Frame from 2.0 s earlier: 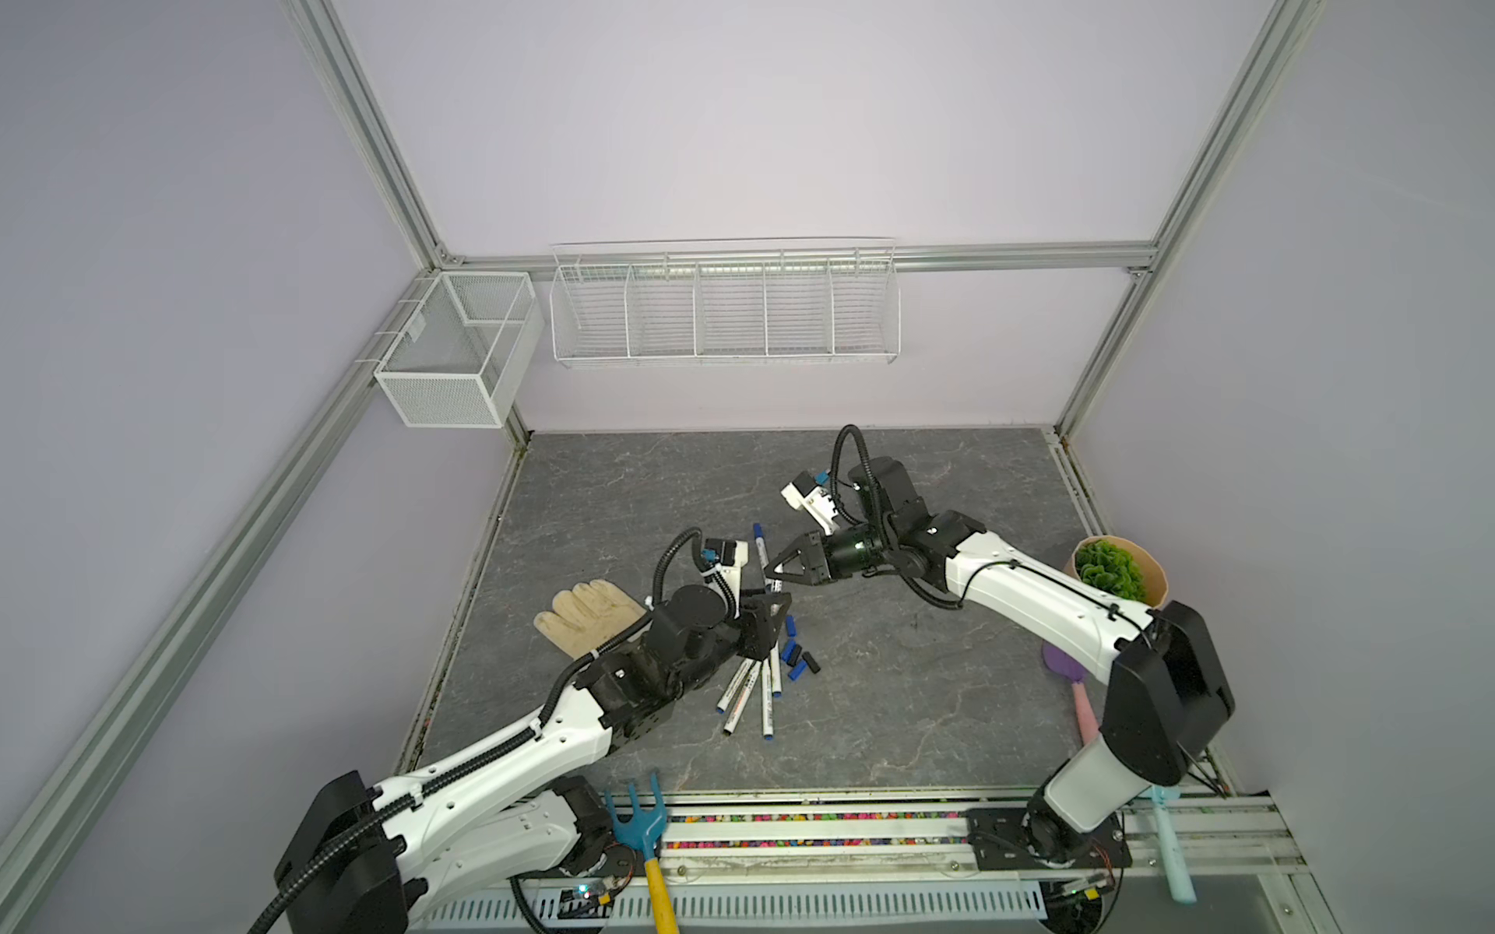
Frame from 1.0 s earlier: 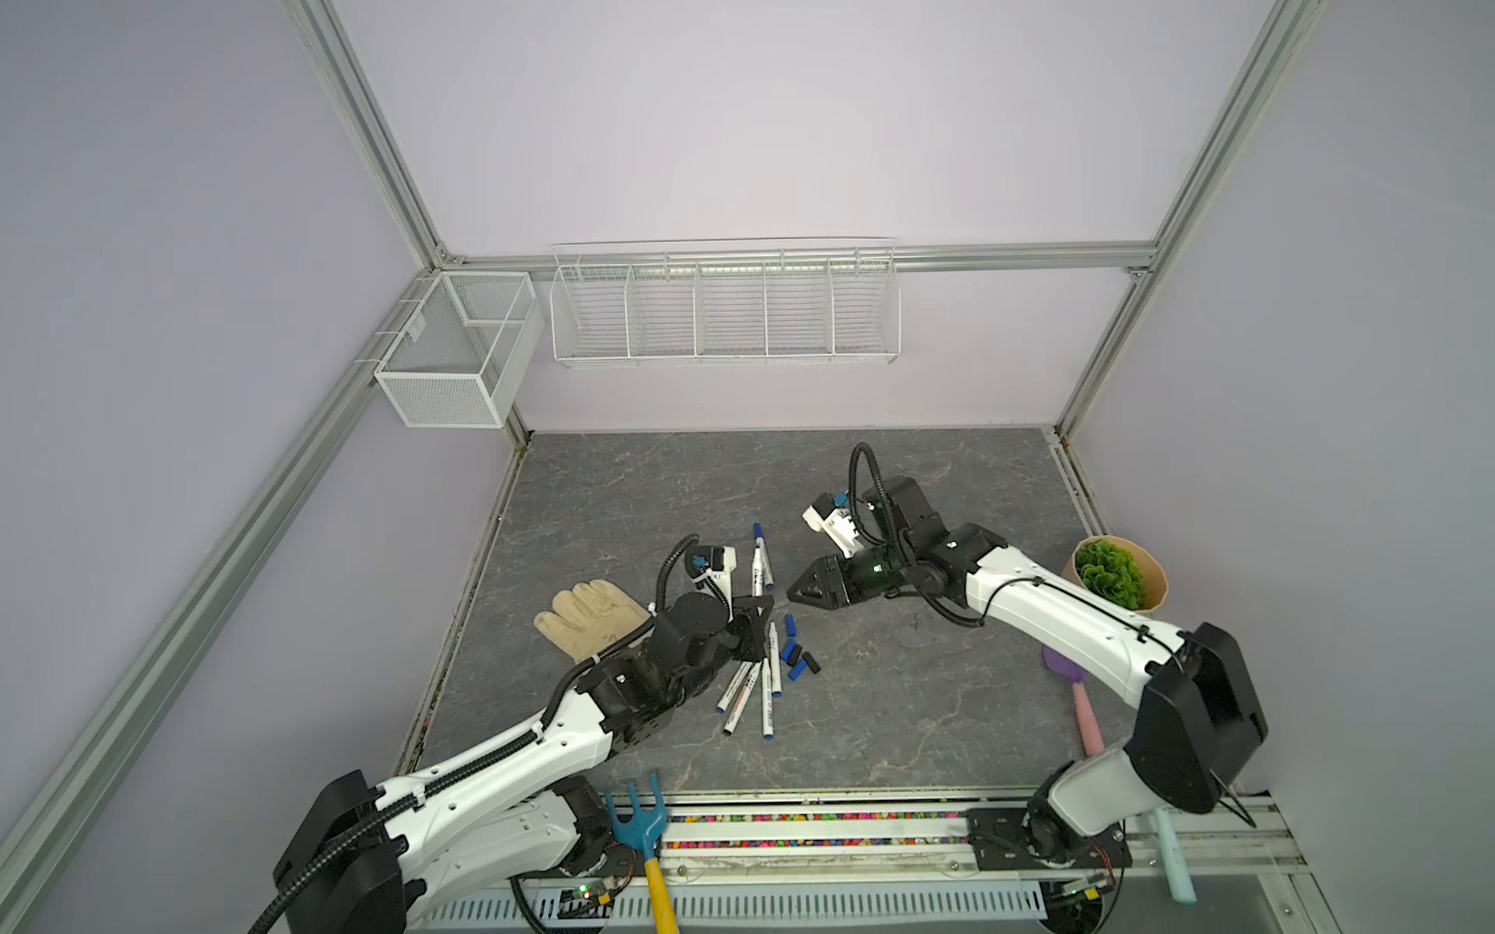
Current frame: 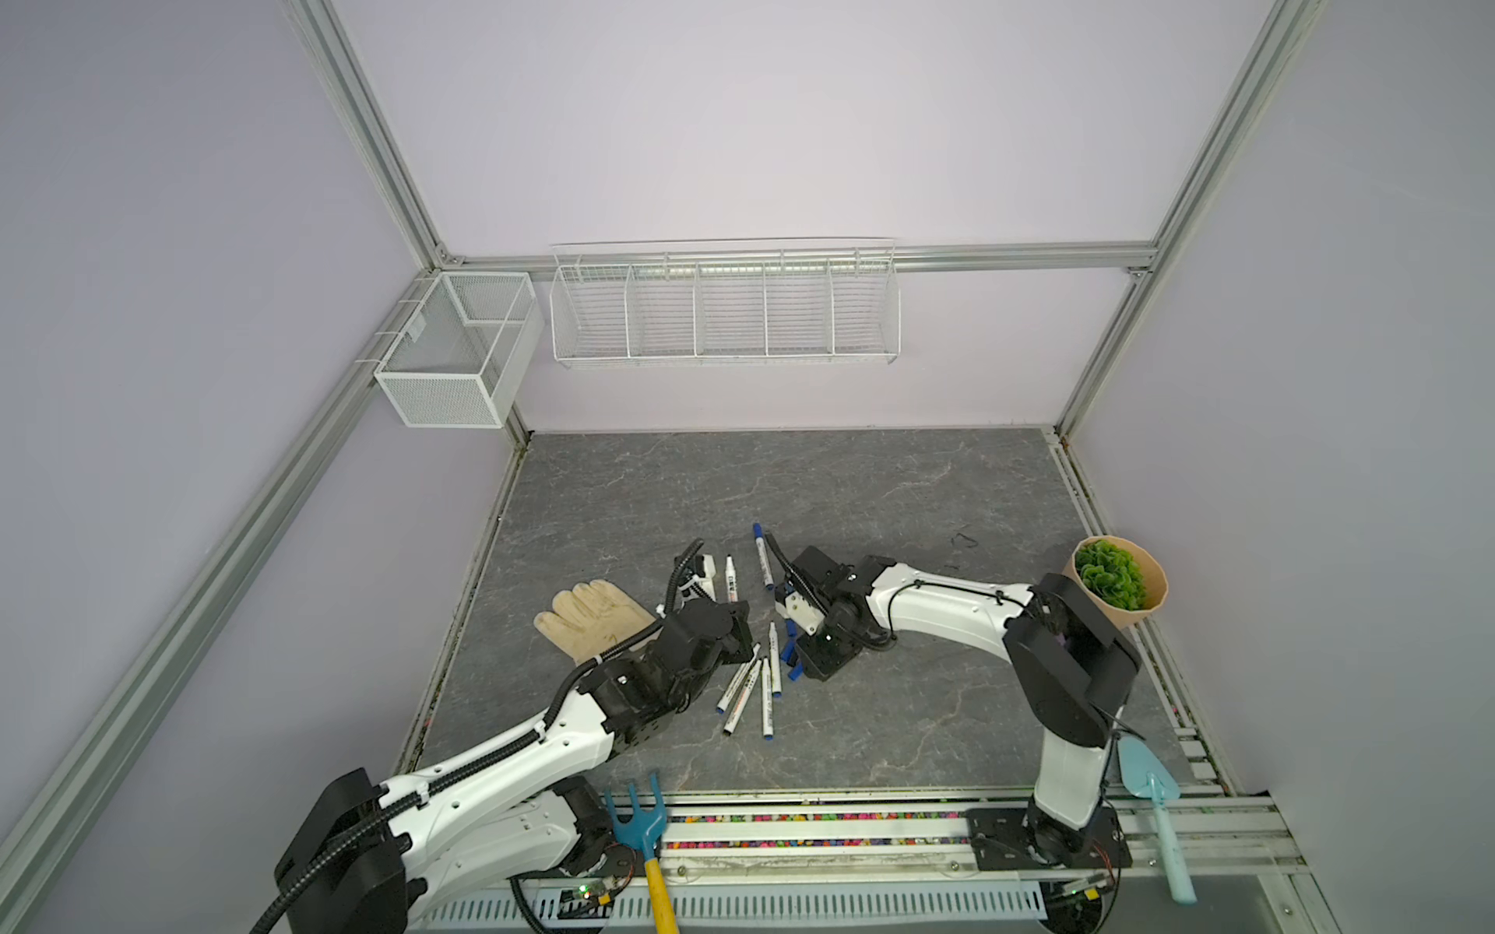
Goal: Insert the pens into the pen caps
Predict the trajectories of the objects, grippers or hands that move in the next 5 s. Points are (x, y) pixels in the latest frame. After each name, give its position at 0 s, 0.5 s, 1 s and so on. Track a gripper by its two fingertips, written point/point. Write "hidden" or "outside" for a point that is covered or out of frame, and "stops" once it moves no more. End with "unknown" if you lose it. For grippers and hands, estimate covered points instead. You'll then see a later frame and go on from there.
white marker pen: (733, 598) (728, 594) (731, 595) (765, 606) (790, 614) (790, 614) (795, 613) (803, 603) (808, 586) stops
black pen cap: (811, 663) (811, 663) (808, 661) (803, 596) (798, 551) (797, 558) (802, 559) (808, 550) (811, 533) (814, 528) (829, 541)
left gripper: (729, 602)/(743, 605) (725, 599)/(741, 601) (729, 600)/(745, 602) (763, 612)/(778, 616) (788, 621)/(802, 626) (790, 621)/(805, 626) (796, 618)/(810, 623) (805, 605)/(819, 609) (809, 586)/(823, 592) (809, 578)/(823, 585) (822, 586)/(836, 590)
right gripper: (804, 658)/(818, 672) (804, 660)/(816, 671) (801, 658)/(813, 668) (798, 591)/(803, 600) (796, 544)/(796, 553) (795, 551)/(795, 560) (799, 553)/(799, 563) (805, 545)/(805, 555) (807, 542)/(808, 554) (810, 559)/(812, 573) (824, 554)/(824, 566)

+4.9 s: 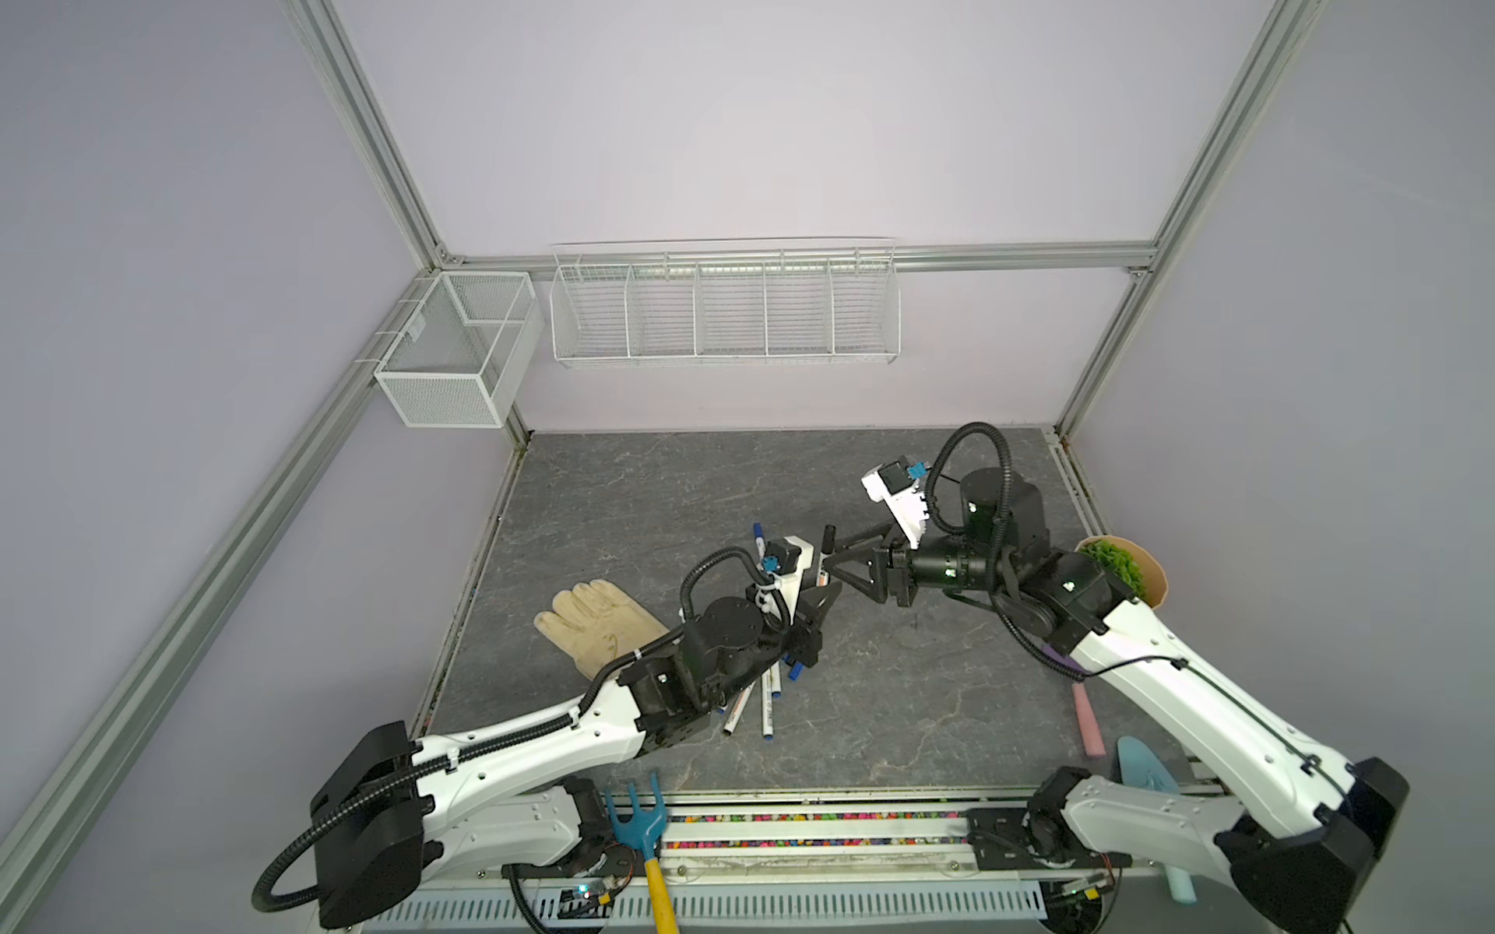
white marker pen: (820, 584) (820, 593) (814, 599) (801, 601) (802, 607) (802, 615) (797, 619) (797, 621) (777, 600) (745, 567) (745, 571)
black pen cap: (829, 539) (829, 547) (820, 552) (803, 554) (811, 560) (810, 572) (799, 579) (801, 579) (775, 559) (731, 525) hidden
left gripper: (822, 584)/(836, 588) (822, 593)/(836, 597) (816, 599)/(830, 604) (804, 601)/(818, 608) (806, 606)/(820, 613) (804, 611)/(818, 617) (797, 616)/(811, 621) (797, 616)/(811, 621) (777, 595)/(790, 599) (741, 564)/(756, 566) (738, 573)/(755, 573)
right gripper: (825, 556)/(825, 567) (820, 548)/(822, 560) (808, 545)/(811, 557) (791, 547)/(794, 559) (799, 553)/(802, 565) (798, 565)/(801, 574) (787, 572)/(790, 583) (789, 574)/(791, 583) (815, 577)/(818, 586) (853, 578)/(855, 587) (858, 579)/(860, 588)

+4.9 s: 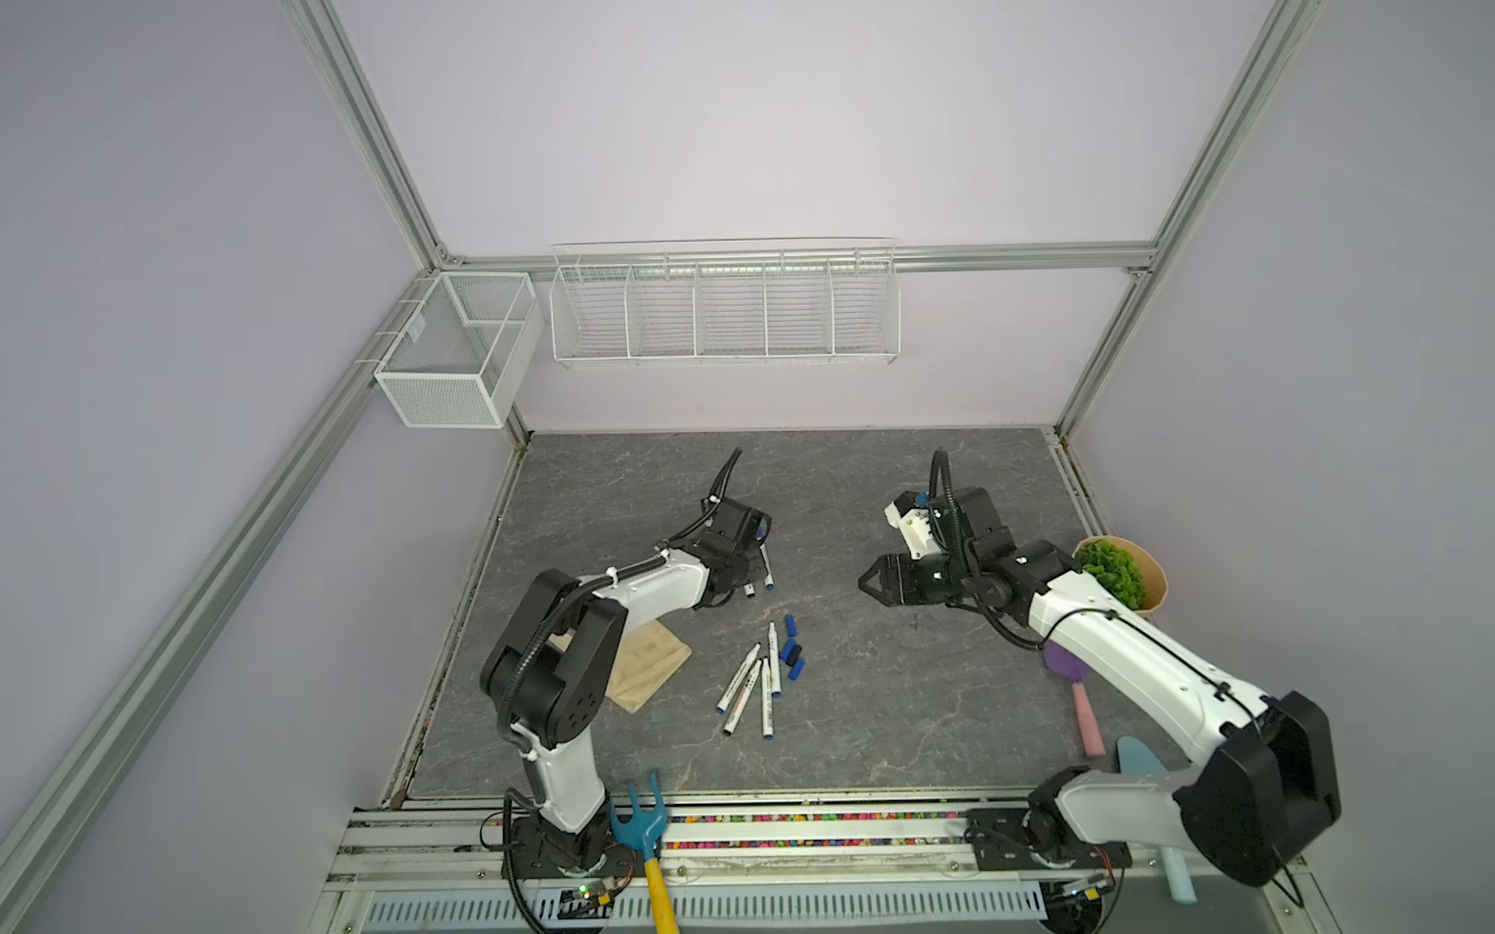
white marker pen: (738, 677) (738, 677) hidden hidden hidden hidden hidden (802, 594) stops
left gripper: (738, 572)/(755, 572) (736, 578)/(756, 578) (735, 605)/(755, 607) (733, 638)/(753, 642) (732, 671)/(750, 677) (734, 675)/(748, 681) (754, 648)/(768, 653) (795, 601)/(809, 608) (809, 598)/(823, 605) stops
right gripper: (857, 579)/(860, 588) (861, 579)/(863, 588) (863, 579)/(865, 589) (863, 579)/(866, 590) (864, 579)/(866, 591) (864, 579)/(867, 591) (849, 580)/(851, 591) (814, 579)/(816, 588) (805, 572)/(808, 581) stops

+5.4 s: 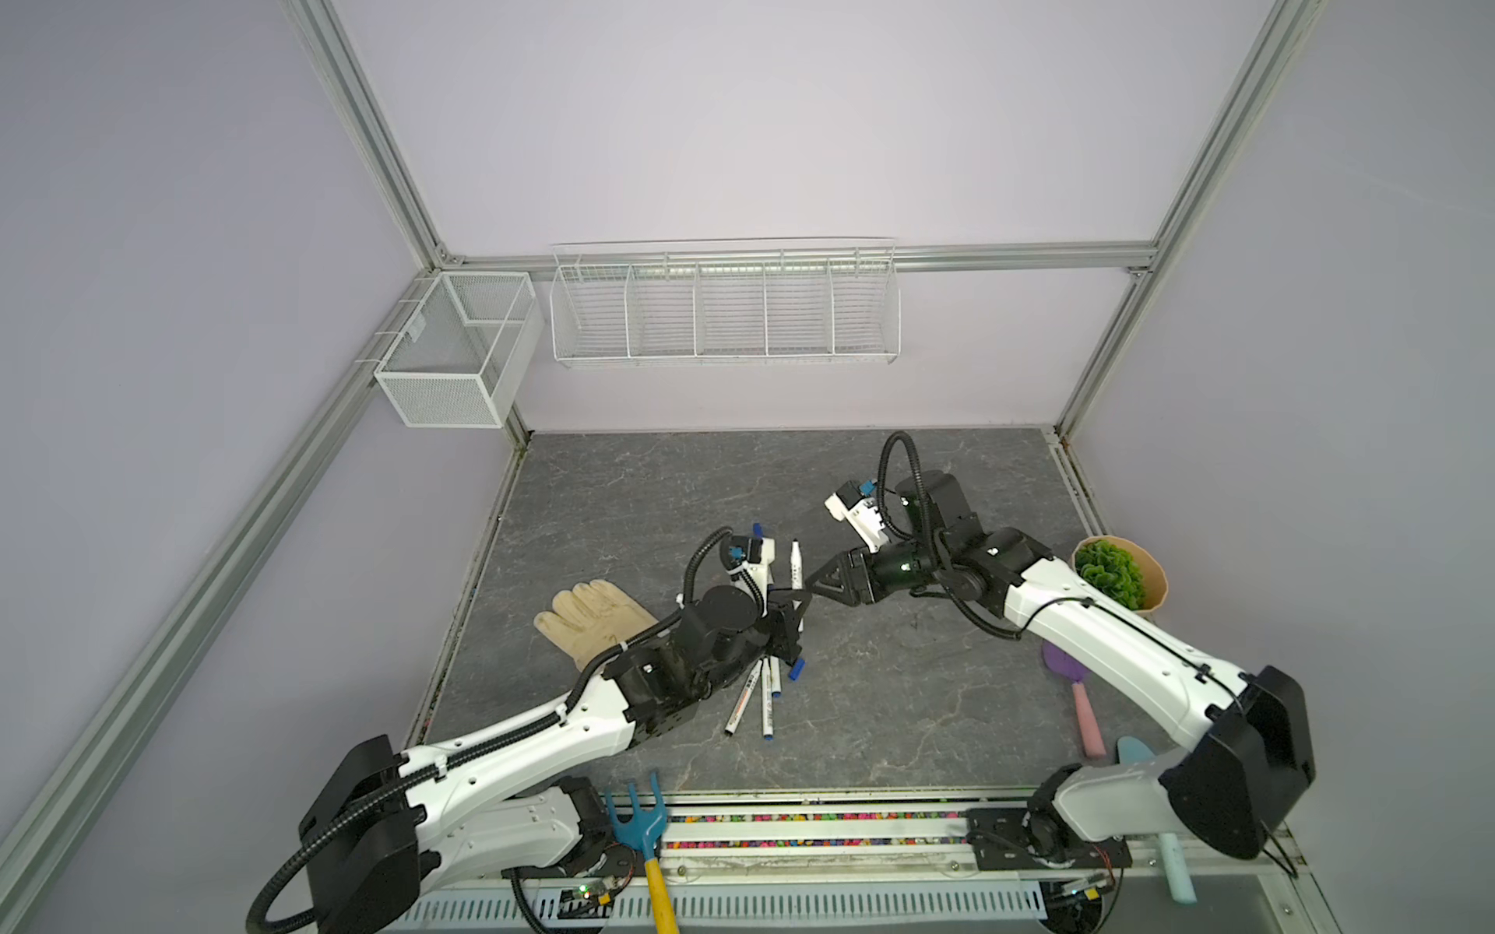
white marker pen: (797, 586) (736, 616) (731, 623) (725, 629) (726, 633) (780, 633) (801, 619) (801, 621) (806, 612) (820, 607) (825, 623)
blue pen cap: hidden (790, 626) hidden hidden hidden (818, 553) (806, 570) (806, 575) (811, 565) (820, 563) (829, 581)
left gripper: (797, 591)/(811, 595) (733, 621)/(750, 626) (728, 628)/(743, 631) (722, 633)/(736, 636) (724, 640)/(738, 642) (780, 637)/(794, 644) (797, 628)/(811, 633) (798, 624)/(812, 629) (804, 614)/(820, 619) (820, 609)/(834, 614) (825, 623)/(841, 630)
right gripper: (806, 579)/(808, 588) (799, 647)/(808, 661) (787, 632)/(800, 641) (782, 624)/(795, 630) (790, 619)/(801, 626) (811, 539)/(813, 549) (799, 553)/(801, 563) (797, 559)/(799, 568) (804, 549)/(806, 558) (815, 549)/(815, 558) (825, 565)/(827, 574)

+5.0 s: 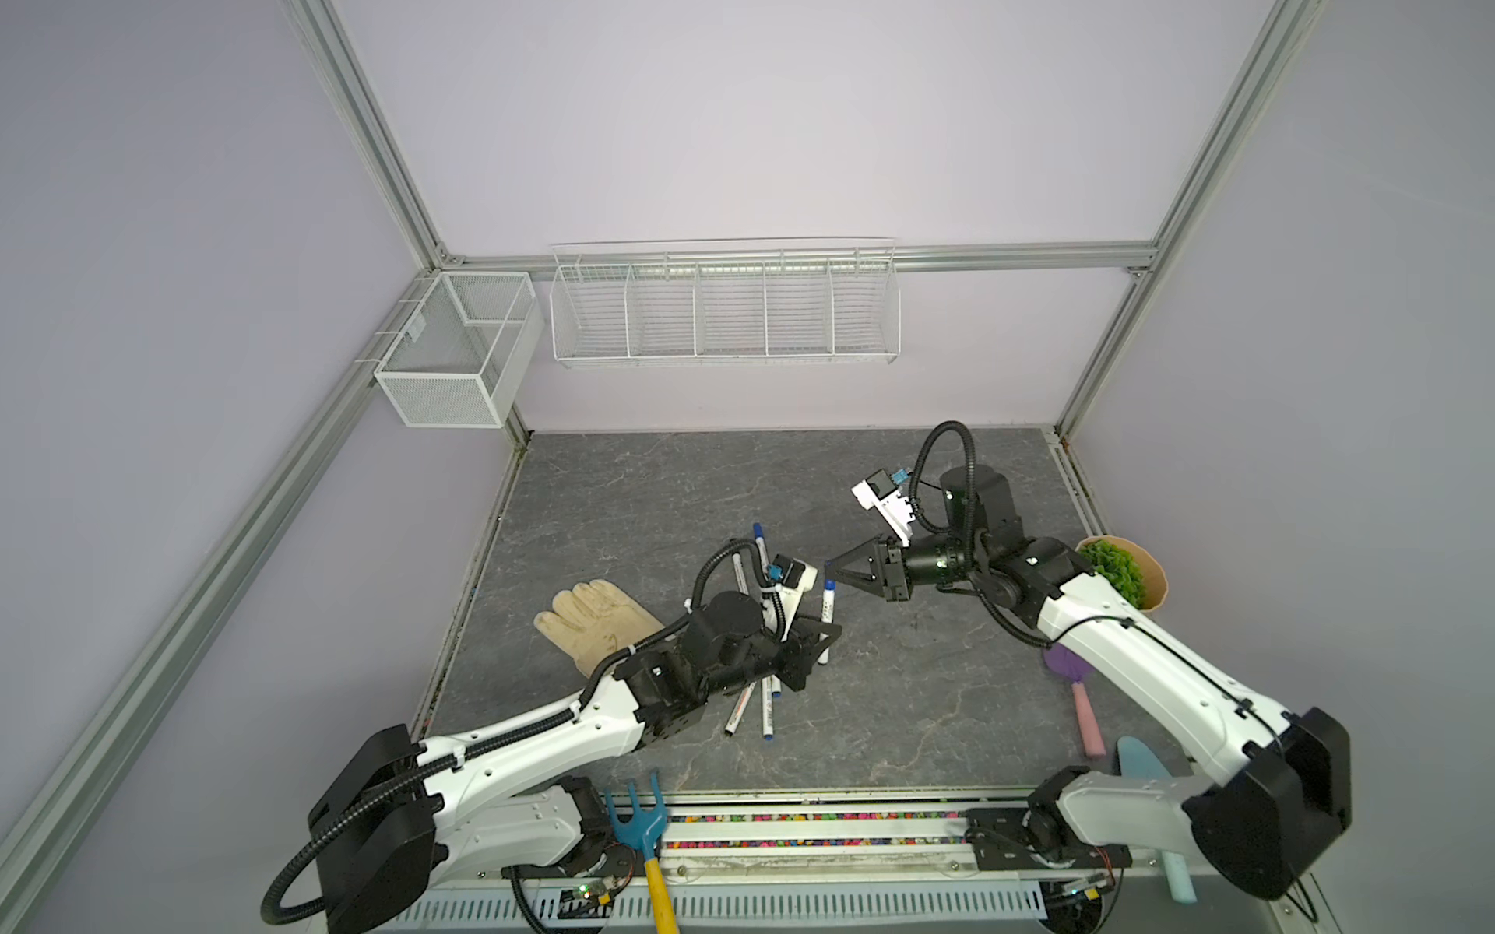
white marker pen: (825, 623) (827, 640) (822, 635) (811, 593) (818, 593) (822, 602) (821, 606) (814, 618) (801, 623) stops
blue pen cap: (829, 581) (834, 595) (827, 593) (806, 544) (815, 556) (821, 566) (821, 567) (819, 577) (811, 579) (803, 575) (803, 569)
left gripper: (825, 623)/(841, 630) (829, 640)/(841, 649) (825, 635)/(836, 642) (808, 588)/(825, 593) (815, 593)/(832, 598) (821, 602)/(836, 606) (819, 606)/(835, 609) (813, 618)/(828, 623) (799, 623)/(815, 628) (797, 616)/(811, 620) (795, 605)/(809, 611)
right gripper: (825, 565)/(827, 574) (829, 577)/(832, 588) (822, 574)/(825, 586) (822, 607)/(825, 621) (841, 558)/(836, 577) (814, 535)/(812, 553) (807, 552)/(811, 565) (805, 564)/(810, 577) (797, 570)/(801, 584) stops

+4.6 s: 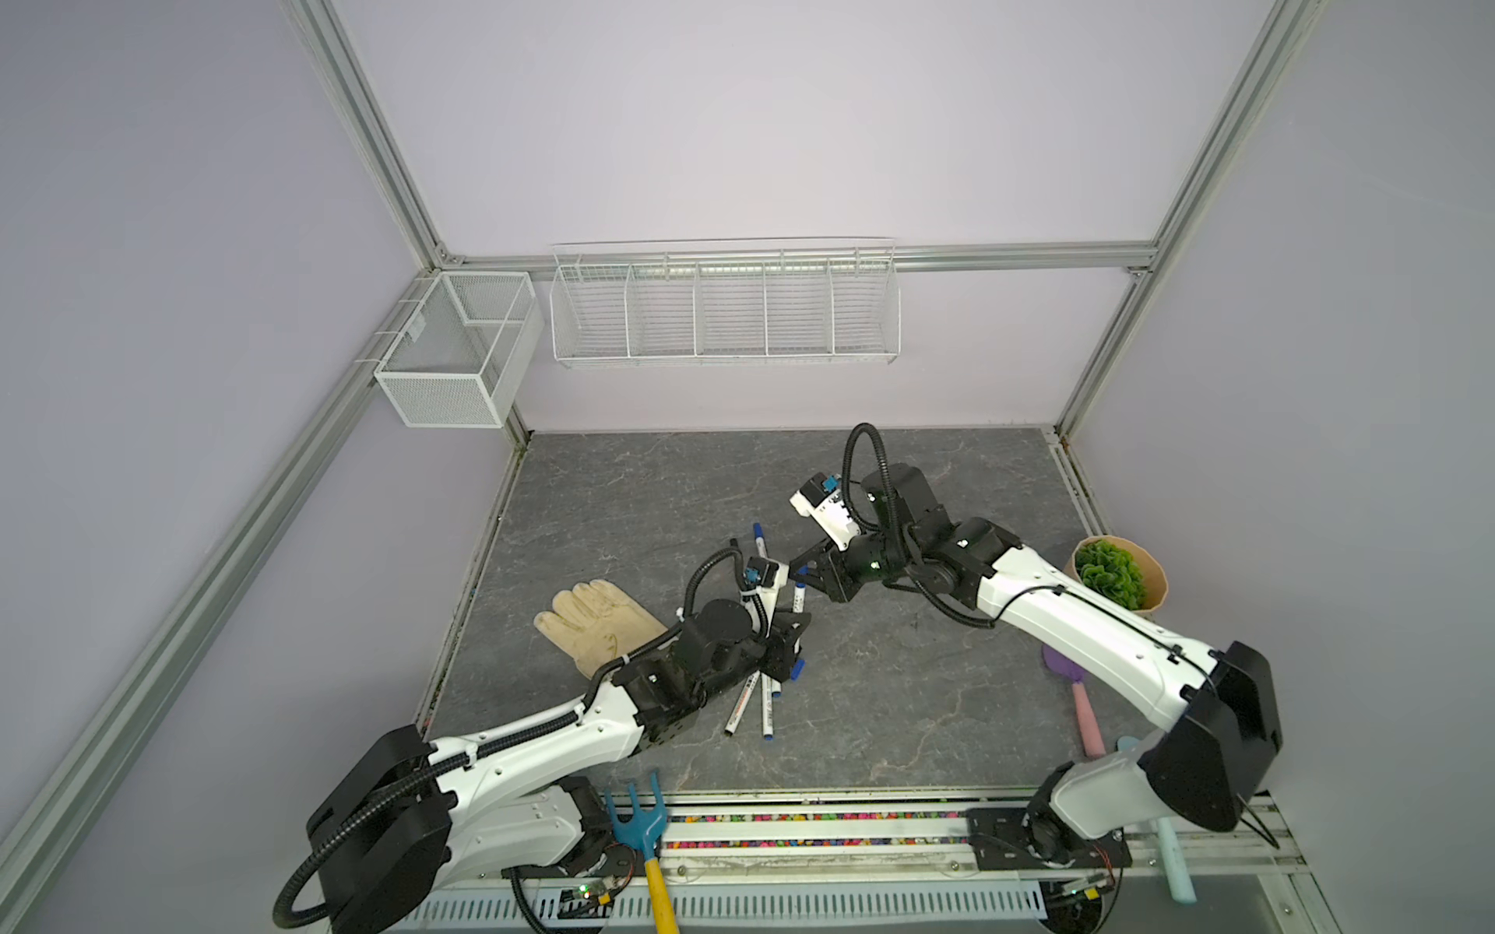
white marker pen: (797, 616) (797, 612) (795, 613) (793, 615) (792, 616) (791, 616) (792, 616) (804, 612) (746, 596) (704, 584) (715, 586)
blue pen cap: (801, 574) (804, 567) (802, 571) (800, 575) (799, 579) (800, 576) (803, 574) (813, 570) (741, 555) (684, 544) hidden
left gripper: (797, 614)/(811, 619) (794, 602)/(808, 609) (793, 603)/(807, 610) (793, 604)/(807, 611) (792, 605)/(806, 612) (792, 602)/(805, 609) (794, 599)/(806, 606) (804, 593)/(818, 600) (744, 589)/(758, 590) (698, 587)/(712, 581) (709, 592)/(724, 585)
right gripper: (790, 565)/(794, 579) (792, 560)/(797, 572) (790, 564)/(794, 575) (787, 567)/(792, 578) (785, 570)/(790, 581) (786, 567)/(791, 580) (789, 564)/(794, 578) (799, 560)/(804, 572) (814, 577)/(817, 589) (828, 592)/(828, 604) (833, 598)/(833, 609)

